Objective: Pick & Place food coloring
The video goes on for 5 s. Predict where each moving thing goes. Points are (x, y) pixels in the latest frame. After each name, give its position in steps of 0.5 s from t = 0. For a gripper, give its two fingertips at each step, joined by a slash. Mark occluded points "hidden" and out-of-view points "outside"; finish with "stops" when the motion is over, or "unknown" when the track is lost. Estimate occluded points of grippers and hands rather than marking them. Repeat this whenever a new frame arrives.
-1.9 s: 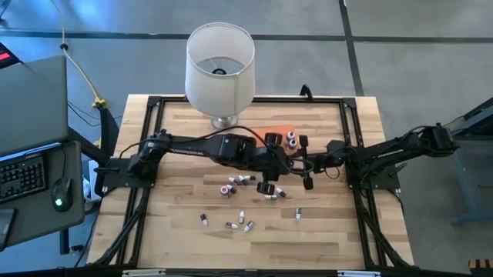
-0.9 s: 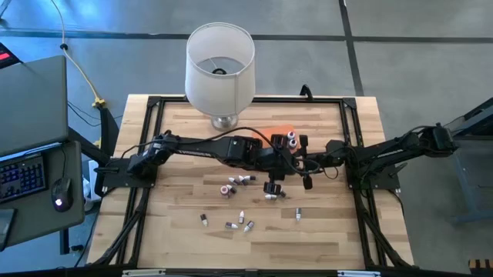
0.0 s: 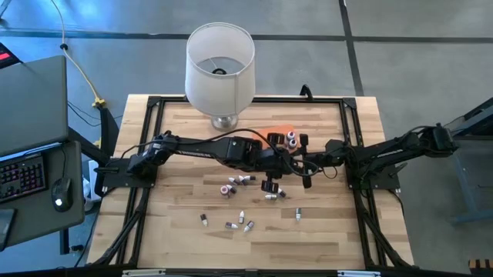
robot's left gripper: (287, 156)/(286, 163) (285, 156)/(284, 163) (284, 155)/(284, 157) (279, 152)/(279, 153) (268, 141)/(268, 143) (277, 120)/(277, 122) (277, 123)/(278, 124) (280, 123)/(281, 124) (280, 126)/(281, 128) stops
robot's right gripper: (281, 167)/(280, 159) (281, 167)/(280, 159) (281, 164)/(280, 155) (281, 160)/(281, 151) (290, 143)/(293, 134) (309, 123)/(316, 116) (306, 127)/(312, 119) (302, 127)/(307, 120) (291, 134)/(295, 127) stops

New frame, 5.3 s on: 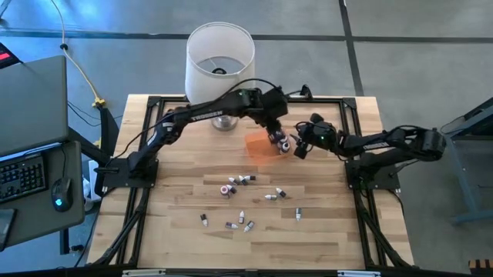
large pink food coloring bottle: (225, 192) (225, 192) (225, 192) (225, 192) (225, 192) (225, 192) (225, 192) (225, 192) (225, 190) (238, 162) (266, 147)
robot's left gripper: (277, 125)/(278, 128) (245, 140)/(247, 144) (221, 156)/(222, 160) (214, 178)/(215, 182) stops
robot's right gripper: (290, 134)/(293, 127) (296, 137)/(300, 128) (302, 166)/(301, 155) (288, 170)/(287, 160) (247, 185)/(246, 175) (226, 191)/(225, 182) (224, 193)/(223, 184) (223, 192)/(222, 185) (223, 188)/(222, 186) (235, 160)/(235, 158) (268, 143)/(268, 141)

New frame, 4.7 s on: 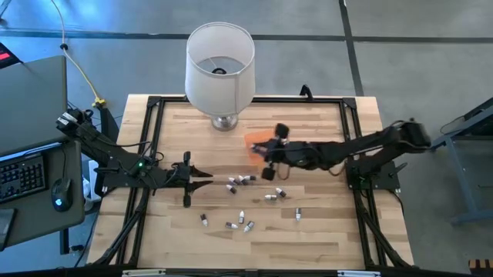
large pink food coloring bottle: (255, 148) (273, 146) (277, 148) stops
robot's left gripper: (213, 177)/(213, 182) (213, 176)/(213, 181) (213, 176)/(213, 181) (213, 176)/(213, 181) (213, 177)/(213, 182) (218, 180)/(218, 185) (221, 179)/(222, 184) (225, 176)/(225, 183) (227, 168)/(229, 178) stops
robot's right gripper: (253, 148)/(254, 146) (274, 143)/(275, 141) (277, 144)/(278, 143) (278, 145)/(280, 142) (275, 145)/(277, 142) (278, 180)/(277, 176) (278, 173)/(278, 169) (273, 182)/(273, 178) (270, 181)/(270, 177) (271, 184)/(272, 174) (279, 194)/(280, 185)

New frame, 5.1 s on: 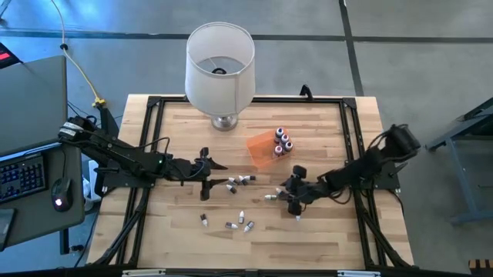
small white-capped dropper bottle: (281, 192) (280, 190) (263, 173) hidden hidden hidden (249, 154) stops
robot's right gripper: (279, 195)/(280, 186) (277, 192)/(279, 186) (259, 174)/(260, 169) (252, 151)/(253, 147) (248, 154)/(250, 148) (248, 181)/(248, 173) (271, 202)/(270, 194) (272, 195)/(272, 189) (259, 193)/(259, 191) (268, 197)/(268, 190) (271, 196)/(273, 189)

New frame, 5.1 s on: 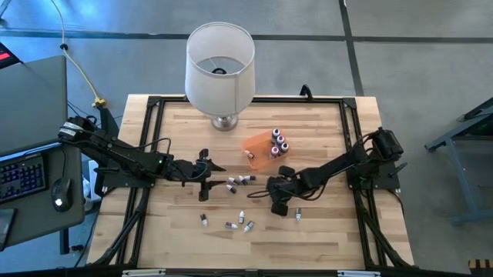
robot's left gripper: (227, 171)/(227, 182) (227, 171)/(227, 182) (227, 171)/(227, 182) (227, 171)/(227, 182) (227, 171)/(227, 182) (227, 171)/(227, 182) (227, 176)/(227, 187) (228, 183)/(227, 193) (235, 187)/(234, 196) (233, 183)/(233, 192) (233, 184)/(232, 189)
robot's right gripper: (272, 196)/(273, 189) (272, 196)/(272, 189) (277, 193)/(277, 186) (278, 194)/(280, 187) (269, 193)/(269, 190) (251, 151)/(252, 148) (255, 151)/(257, 146) (252, 167)/(252, 161) (274, 166)/(275, 160) (283, 173)/(282, 167) (283, 171)/(283, 165)

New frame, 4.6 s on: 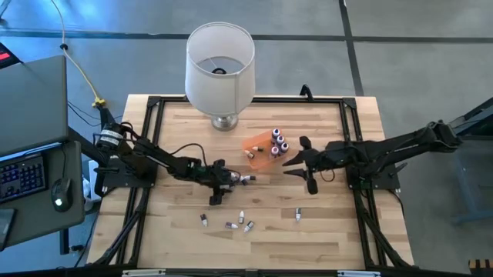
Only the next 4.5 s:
small white-capped dropper bottle: (226, 186) hidden hidden hidden hidden (256, 155) stops
robot's left gripper: (233, 183)/(232, 192) (233, 184)/(233, 188) (253, 171)/(253, 175) (255, 146)/(256, 151) (256, 145)/(257, 149) (255, 144)/(256, 152) (231, 149)/(231, 158) (230, 174)/(229, 183) (228, 173)/(229, 181) (231, 172)/(232, 181)

